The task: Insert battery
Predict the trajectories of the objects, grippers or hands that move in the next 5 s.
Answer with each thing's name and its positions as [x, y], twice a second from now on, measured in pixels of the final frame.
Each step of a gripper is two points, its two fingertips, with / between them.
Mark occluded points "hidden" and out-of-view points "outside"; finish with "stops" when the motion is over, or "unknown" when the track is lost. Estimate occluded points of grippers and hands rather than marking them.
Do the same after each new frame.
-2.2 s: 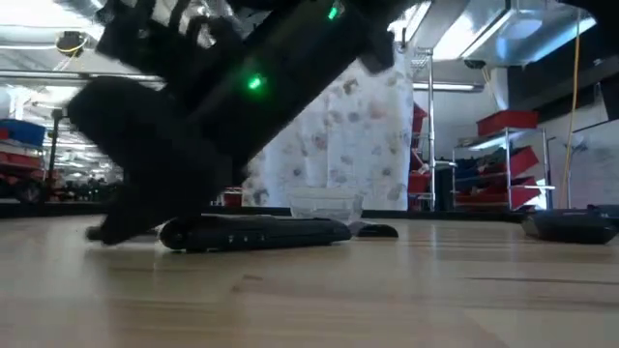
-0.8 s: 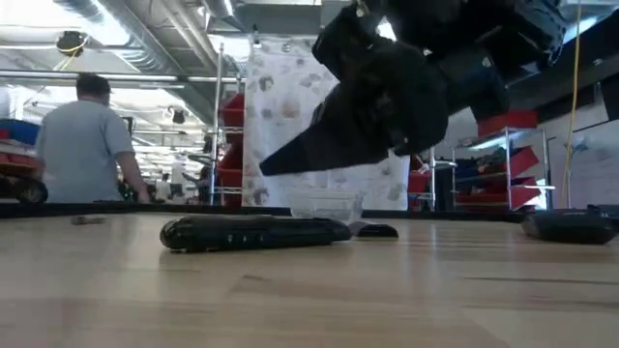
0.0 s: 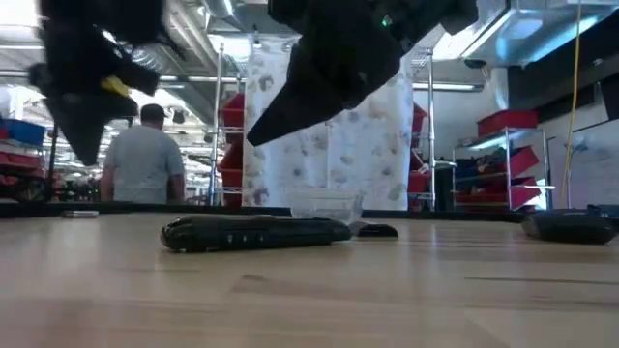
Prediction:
black remote control: [254, 233] [254, 233] [254, 233] [254, 233] [254, 233] [254, 233] [254, 233] [254, 233] [254, 231] [241, 226] [212, 221]
silver battery: [80, 215] [82, 213] [82, 213] [91, 214] [94, 217] [83, 217] [94, 218] [126, 220] hidden hidden hidden
left gripper: [91, 165]/[86, 163] [112, 171]/[106, 169] [104, 205]/[79, 202] [128, 217]/[99, 212] [120, 209]/[107, 207] [67, 205]/[59, 203] [86, 220]/[78, 217] [141, 185]/[137, 182] [162, 131]/[164, 126] [151, 122]/[154, 116] [152, 115]/[156, 109]
right gripper: [252, 144]/[249, 137] [262, 134]/[255, 125] [270, 125]/[263, 114] [275, 121]/[266, 109] [263, 126]/[255, 116] [223, 152]/[216, 144] [217, 153]/[210, 143] [234, 172]/[228, 163] [247, 204]/[238, 196] [241, 219]/[227, 212] [219, 210]/[205, 204]

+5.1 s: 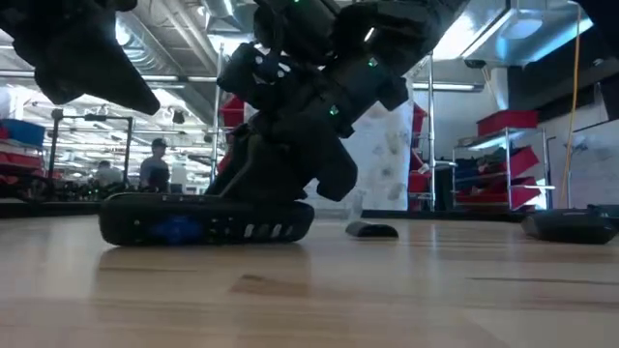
black remote control: [206, 219] [229, 231] stops
silver battery: hidden hidden hidden hidden [112, 221] [67, 217] [43, 214] [41, 214] [37, 215] [81, 216] [104, 221]
left gripper: [153, 113]/[157, 107] [153, 113]/[157, 107] [155, 113]/[159, 107] [153, 99]/[157, 93] [133, 121]/[136, 115] [94, 163]/[90, 159] [85, 199]/[76, 197] [92, 216]/[65, 211] [104, 211]/[79, 208] [101, 213]/[77, 208] [115, 212]/[95, 208]
right gripper: [215, 209]/[201, 203] [216, 192]/[208, 183] [222, 226]/[212, 220] [221, 202]/[217, 197] [260, 203]/[254, 195] [246, 184]/[241, 177] [236, 175]/[231, 167] [235, 174]/[230, 166] [232, 173]/[226, 165] [232, 173]/[226, 165] [227, 166]/[221, 158]

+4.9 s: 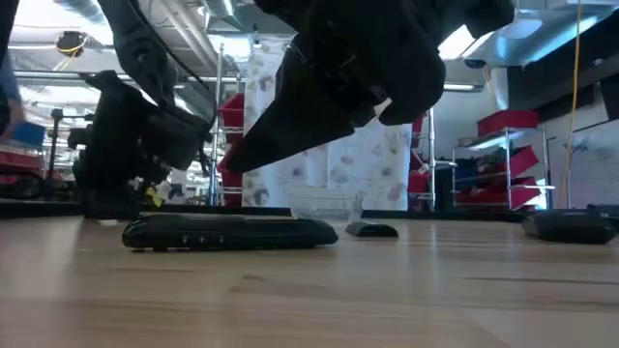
silver battery: [108, 221] [87, 219] hidden hidden [53, 229] hidden [277, 217] [285, 217] [292, 217] stops
clear plastic container: [326, 207] [326, 207] [326, 207] [326, 207] [326, 207] [328, 205] [337, 203] [351, 207] [363, 210] stops
left gripper: [116, 220]/[92, 217] [111, 178]/[106, 176] outside outside [24, 202]/[20, 197] [15, 171]/[11, 167] [24, 172]/[20, 169] [25, 173]/[21, 169] [26, 174]/[22, 170] [29, 170]/[25, 166] [190, 152]/[192, 147]
right gripper: [232, 173]/[226, 165] [208, 139]/[202, 130] [177, 131]/[162, 114] [159, 127]/[138, 106] [179, 146]/[163, 130] [227, 185]/[223, 179] [265, 203]/[262, 198] [281, 198]/[278, 194] [292, 196]/[289, 193] [295, 201]/[292, 199] [349, 89]/[345, 84]

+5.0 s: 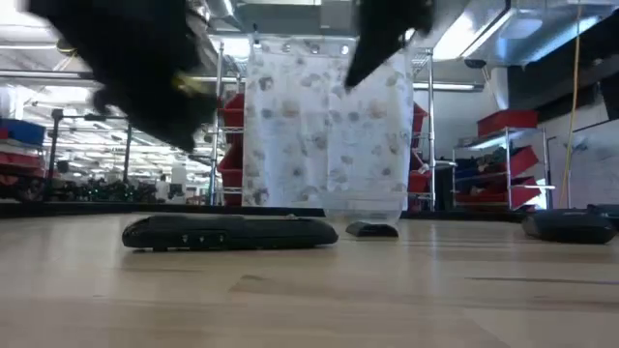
silver battery: [292, 217] [292, 217] [292, 217] [292, 217] hidden hidden hidden hidden hidden [233, 106] [239, 115]
left gripper: [190, 152]/[192, 147] [273, 175]/[262, 177] [290, 192]/[277, 193] [290, 207]/[278, 205] [285, 219]/[275, 216] [238, 219]/[229, 215] [199, 207]/[202, 202] [208, 172]/[212, 165] [217, 136]/[222, 129] [225, 111]/[231, 102] [230, 121]/[237, 110]
right gripper: [349, 89]/[345, 84] [396, 45]/[391, 37] [414, 30]/[408, 22] [424, 23]/[419, 15] [432, 17]/[427, 10] [433, 19]/[427, 11] [423, 19]/[417, 12] [381, 34]/[375, 26] [338, 49]/[332, 40] [310, 55]/[304, 45] [330, 35]/[323, 24]

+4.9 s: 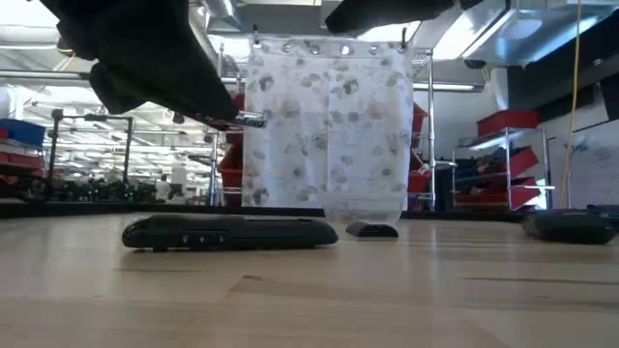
silver battery: [237, 118] [246, 104] [269, 161] [269, 182] [268, 202] [268, 215] [268, 215] [268, 215] [272, 215] [276, 218] [278, 218]
left gripper: [228, 125]/[235, 114] [238, 104]/[245, 95] [268, 162]/[261, 166] [269, 180]/[260, 182] [269, 197]/[260, 198] [267, 208]/[257, 208] [259, 209]/[251, 208] [251, 209]/[244, 209] [251, 211]/[242, 211] [246, 215]/[238, 213] [249, 211]/[243, 210]
right gripper: [333, 33]/[326, 22] [317, 42]/[310, 30] [336, 74]/[329, 65] [337, 85]/[330, 75] [339, 95]/[331, 85] stops

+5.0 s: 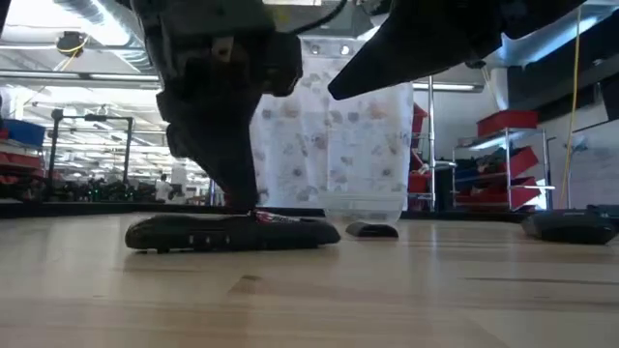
left gripper: [249, 211]/[243, 210] [258, 220]/[252, 217] [231, 163]/[233, 159] [133, 143]/[139, 136] [81, 73]/[87, 66] [67, 49]/[72, 42] [75, 33]/[79, 27] [175, 79]/[182, 69] [189, 109]/[198, 98] [201, 159]/[205, 143] [248, 249]/[240, 221]
right gripper: [337, 99]/[328, 88] [337, 100]/[329, 90] [338, 98]/[330, 88] [335, 96]/[327, 86] [322, 38]/[315, 28] [324, 43]/[316, 31] [370, 109]/[361, 95] [434, 161]/[427, 148] [444, 192]/[425, 168] [437, 214]/[411, 186] [423, 230]/[407, 215]

